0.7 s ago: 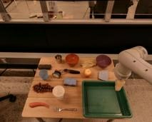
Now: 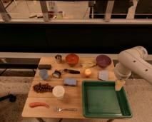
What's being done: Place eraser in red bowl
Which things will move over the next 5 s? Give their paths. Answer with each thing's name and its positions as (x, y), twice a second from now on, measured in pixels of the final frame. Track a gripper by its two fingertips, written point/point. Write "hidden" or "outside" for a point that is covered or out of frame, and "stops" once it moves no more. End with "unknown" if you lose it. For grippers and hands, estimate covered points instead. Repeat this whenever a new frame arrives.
robot's right gripper: (117, 88)/(113, 71) (117, 88)/(113, 71) (117, 89)/(112, 72) (113, 91)/(107, 73) (107, 92)/(99, 75) (101, 94)/(93, 77) (97, 96)/(89, 79) (91, 98)/(83, 81) (88, 100)/(79, 83) (84, 102)/(76, 85) (79, 104)/(71, 87)

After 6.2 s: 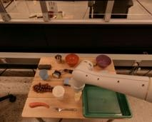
robot's right gripper: (76, 100)/(69, 84) (76, 95)/(68, 79) (73, 90)/(65, 75) (67, 85)/(58, 72) (63, 83)/(54, 71) (62, 82)/(55, 71) (60, 82)/(53, 72) (59, 80)/(53, 71) (58, 80)/(49, 67) (56, 78)/(47, 65) (52, 76)/(43, 64)

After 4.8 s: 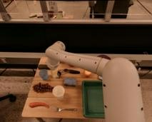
robot's right gripper: (54, 77)/(45, 64) (51, 75)/(42, 63) (52, 73)/(44, 61) (52, 71)/(43, 59) (51, 72)/(43, 60) (51, 72)/(43, 61) (49, 72)/(41, 61) (50, 70)/(41, 60) (51, 68)/(42, 57) (49, 67)/(41, 57) (47, 67)/(41, 56)

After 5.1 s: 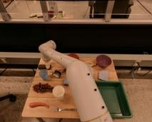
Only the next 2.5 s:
robot's right gripper: (47, 68)/(41, 56) (46, 68)/(42, 57) (46, 70)/(43, 59) (46, 71)/(43, 60) (46, 71)/(44, 60) (47, 71)/(45, 60)

